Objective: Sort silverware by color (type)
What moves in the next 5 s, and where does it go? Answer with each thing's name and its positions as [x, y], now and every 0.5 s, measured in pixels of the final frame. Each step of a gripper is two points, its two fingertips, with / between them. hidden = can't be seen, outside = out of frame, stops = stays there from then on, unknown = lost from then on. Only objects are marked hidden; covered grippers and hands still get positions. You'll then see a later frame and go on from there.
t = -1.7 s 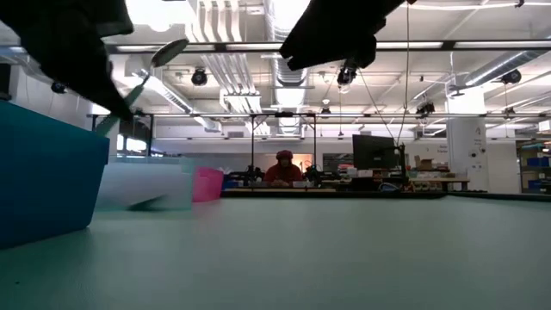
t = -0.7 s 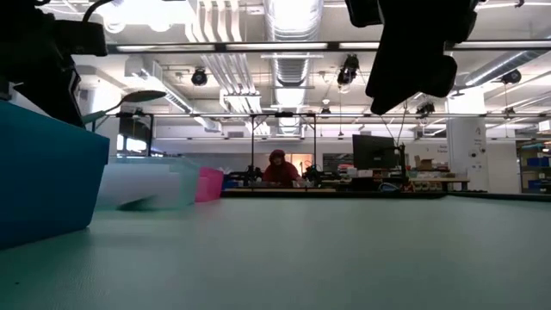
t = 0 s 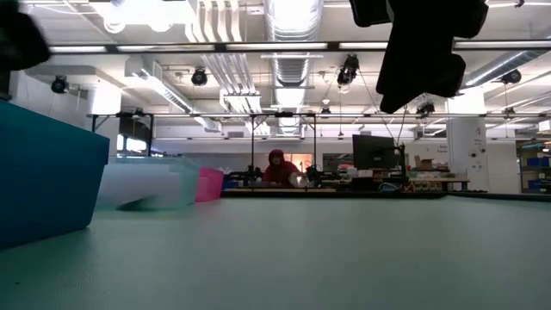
metal utensil with broad head: hidden hidden hidden hidden hidden hidden hidden [375, 136] [282, 65] [221, 14] [203, 1]
robot's left gripper: outside outside outside outside outside outside outside [88, 44]/[67, 31] outside outside outside
robot's right gripper: [382, 90]/[385, 105] [436, 74]/[438, 96] outside outside outside outside outside [457, 171]/[457, 171] outside outside outside

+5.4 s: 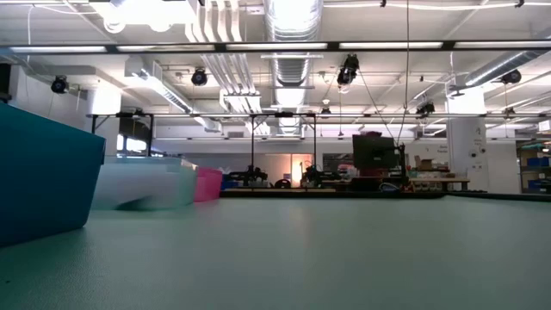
metal utensil with broad head: [201, 1] [206, 2] [174, 10] [152, 64] [129, 117] [132, 186] [136, 201] stops
slender metal fork: hidden hidden hidden hidden hidden hidden hidden hidden hidden [342, 106] [213, 25]
robot's left gripper: outside outside outside [116, 99]/[116, 99] [90, 132]/[90, 132] [98, 137]/[96, 143] [165, 70]/[164, 66] outside [164, 38]/[159, 31] [194, 20]/outside [201, 19]/[196, 0]
robot's right gripper: outside outside outside [424, 61]/[425, 76] outside outside outside outside outside [326, 95]/[326, 95] outside

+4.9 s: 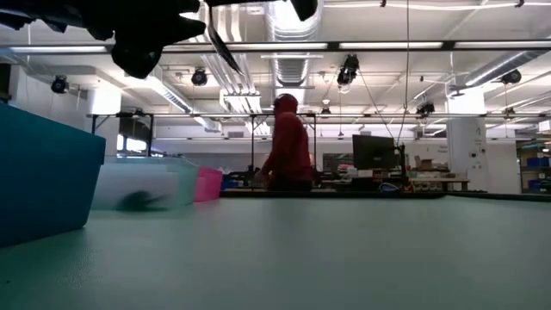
slender metal fork: [215, 28] [206, 17] [203, 11] [195, 37] [161, 82] [132, 146] [131, 200] stops
robot's left gripper: [201, 27]/[196, 9] outside outside [209, 4]/[209, 4] [164, 111]/[164, 111] [111, 133]/[111, 133] [100, 126]/[100, 126] [145, 98]/[147, 93] [134, 85]/[133, 77] [146, 100]/[143, 88] [146, 123]/[142, 115]
robot's right gripper: outside outside outside outside [270, 33]/[276, 39] [298, 104]/[302, 105] [321, 108]/[324, 110] [344, 100]/[346, 105] [368, 138]/[370, 141] [380, 155]/[383, 158] [380, 156]/[383, 159]

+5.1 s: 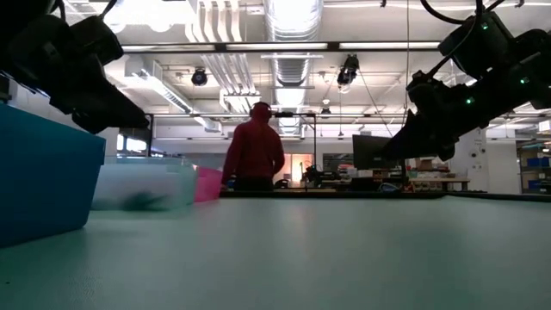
robot's left gripper: [146, 124]/[142, 117] [133, 136]/[126, 128] [129, 110]/[120, 102] [124, 99]/[115, 90] [123, 76]/[114, 64] [122, 64]/[112, 51] [122, 62]/[112, 49] stops
robot's right gripper: [380, 156]/[383, 159] [380, 156]/[383, 159] [380, 156]/[383, 159] [380, 156]/[383, 159] [380, 156]/[383, 159] [380, 156]/[383, 159] [380, 156]/[383, 159] [380, 156]/[383, 159] [380, 156]/[383, 159] [383, 142]/[385, 146] [396, 131]/[398, 135]

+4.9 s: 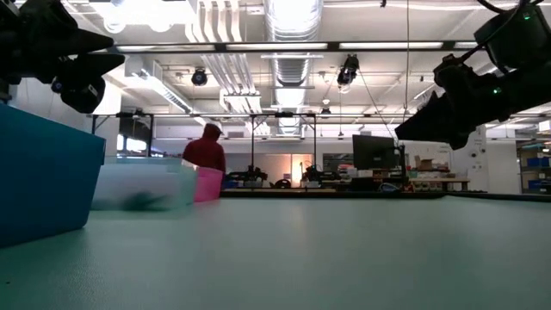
robot's right gripper: [394, 135]/[396, 138] [400, 108]/[401, 113] [407, 87]/[407, 91] [414, 78]/[415, 82] [418, 87]/[422, 89] [422, 96]/[426, 98] stops

